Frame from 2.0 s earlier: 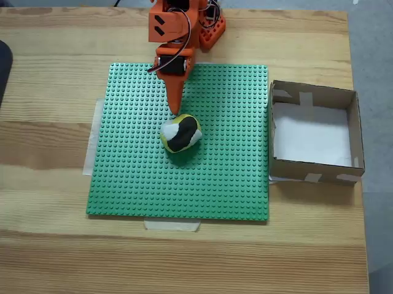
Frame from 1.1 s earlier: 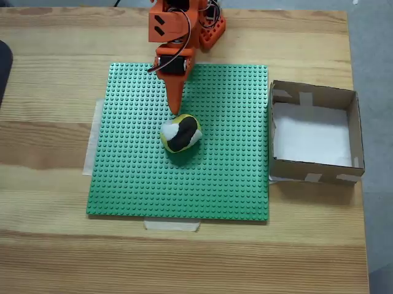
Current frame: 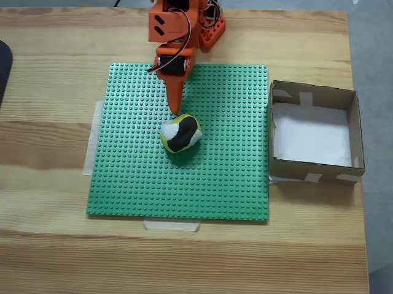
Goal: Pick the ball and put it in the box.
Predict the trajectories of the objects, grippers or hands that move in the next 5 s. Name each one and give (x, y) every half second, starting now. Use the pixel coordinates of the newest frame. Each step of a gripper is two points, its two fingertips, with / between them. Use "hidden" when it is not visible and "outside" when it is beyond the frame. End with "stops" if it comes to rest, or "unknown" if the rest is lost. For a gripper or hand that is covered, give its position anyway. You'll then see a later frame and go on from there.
orange gripper: (175, 114)/(176, 113) (175, 114)/(176, 113) (174, 110)/(175, 108) (173, 105)/(174, 103) (172, 104)/(173, 102) (171, 111)/(173, 107) (170, 124)/(173, 113) (172, 137)/(175, 116) (174, 150)/(177, 119) (179, 149)/(181, 123) (179, 147)/(181, 124)

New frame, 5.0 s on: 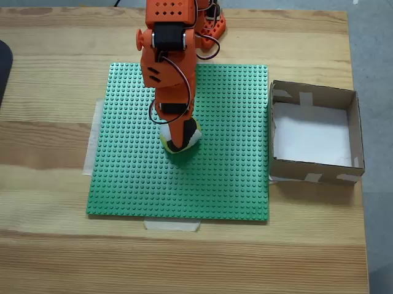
yellow, black and white ball: (181, 134) (179, 133) (178, 131) (187, 130) (210, 126) (265, 108) (321, 87) (325, 92) (321, 104) (322, 109) (321, 113)
orange gripper: (179, 147)/(181, 124) (177, 139)/(179, 125) (176, 134)/(178, 125) (185, 131)/(187, 123) (209, 128)/(209, 119) (265, 108)/(261, 102) (323, 86)/(315, 83) (326, 92)/(318, 88) (323, 104)/(315, 100) (325, 109)/(316, 104) (326, 113)/(315, 107)

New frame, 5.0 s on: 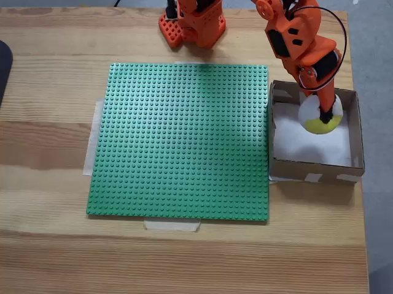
yellow, black and white ball: (321, 113) (312, 132) stops
orange gripper: (326, 113)/(315, 107) (330, 111)/(317, 104) (308, 100)/(300, 97) (253, 106)/(251, 102) (211, 108)/(211, 106) (189, 109)/(190, 107) (181, 110)/(182, 109) (181, 113)/(181, 111) (182, 115)/(183, 113) (178, 115)/(179, 114) (177, 116)/(177, 114)

